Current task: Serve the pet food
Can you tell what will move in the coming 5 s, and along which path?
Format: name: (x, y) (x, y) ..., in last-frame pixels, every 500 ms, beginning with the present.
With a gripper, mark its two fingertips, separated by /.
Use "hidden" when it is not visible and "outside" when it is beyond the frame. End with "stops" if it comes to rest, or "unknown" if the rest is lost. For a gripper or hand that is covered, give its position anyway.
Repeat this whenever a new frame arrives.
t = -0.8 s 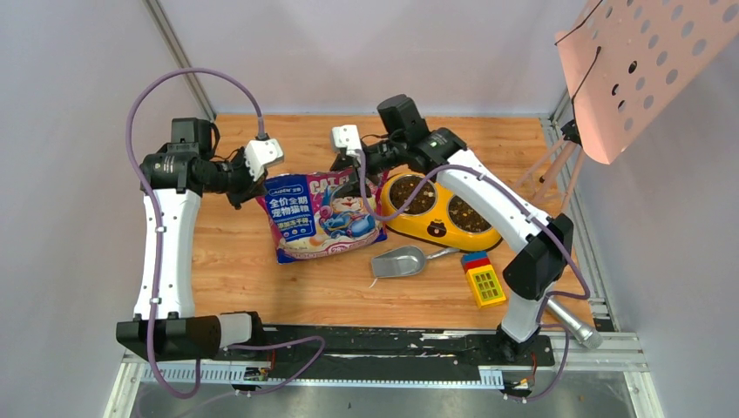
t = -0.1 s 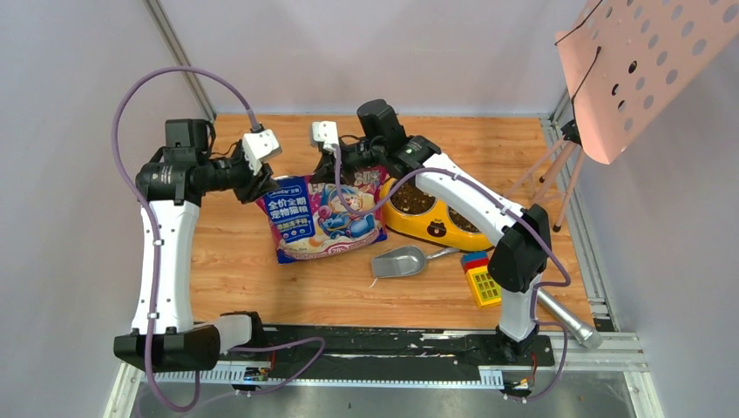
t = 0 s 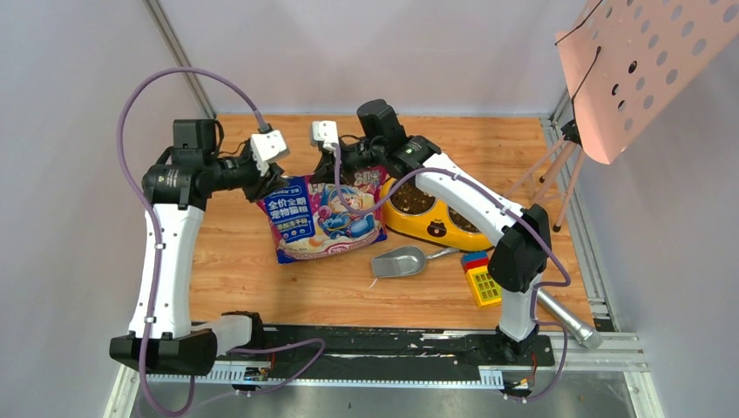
robot's left gripper: (285, 175)/(289, 183) (293, 182)/(293, 182) (291, 180)/(293, 186) (290, 186)/(290, 186) (290, 186)/(290, 186) (291, 183)/(291, 183) (278, 189)/(278, 189) (268, 194)/(268, 194) (265, 197)/(265, 197) (237, 171)/(254, 188) (194, 137)/(228, 140)
robot's right gripper: (309, 182)/(309, 181) (306, 185)/(306, 177) (302, 182)/(302, 180) (306, 185)/(305, 175) (342, 171)/(342, 168) (369, 167)/(369, 165) (376, 168)/(376, 167) (377, 168)/(377, 167) (394, 163)/(394, 162) (401, 163)/(409, 144) (417, 131)/(449, 116)

